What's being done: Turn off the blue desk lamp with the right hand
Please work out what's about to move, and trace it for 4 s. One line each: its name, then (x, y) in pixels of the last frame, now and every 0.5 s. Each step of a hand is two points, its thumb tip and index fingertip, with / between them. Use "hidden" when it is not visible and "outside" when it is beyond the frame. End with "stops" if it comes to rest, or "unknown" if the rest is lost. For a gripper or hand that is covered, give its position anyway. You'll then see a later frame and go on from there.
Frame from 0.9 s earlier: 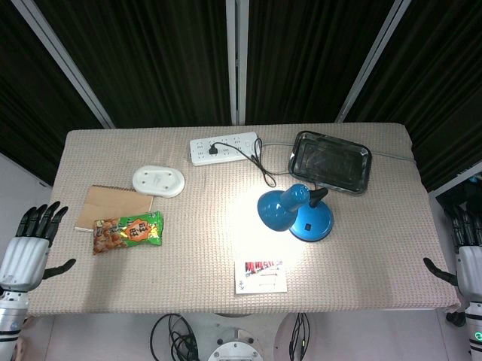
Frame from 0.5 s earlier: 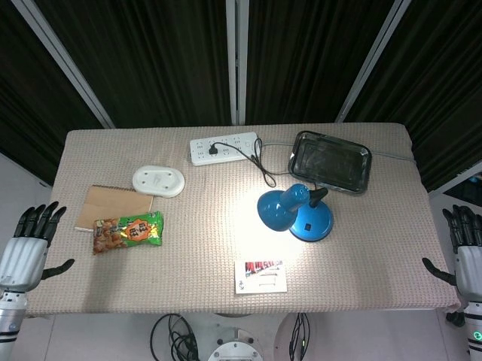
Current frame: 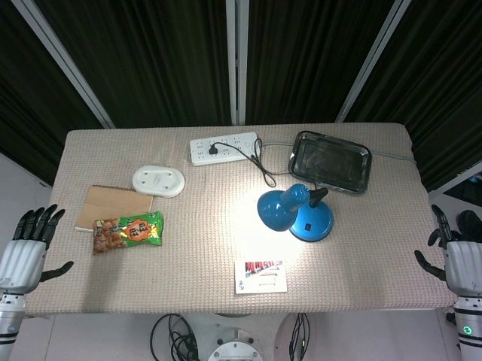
right robot hand: (416, 253)/(434, 207) (390, 244)/(381, 211) (339, 244)/(324, 217) (328, 244)/(313, 220) (326, 247)/(310, 224) (326, 248)/(308, 224) (326, 248)/(309, 224) (353, 246)/(343, 214) (413, 259)/(420, 214)

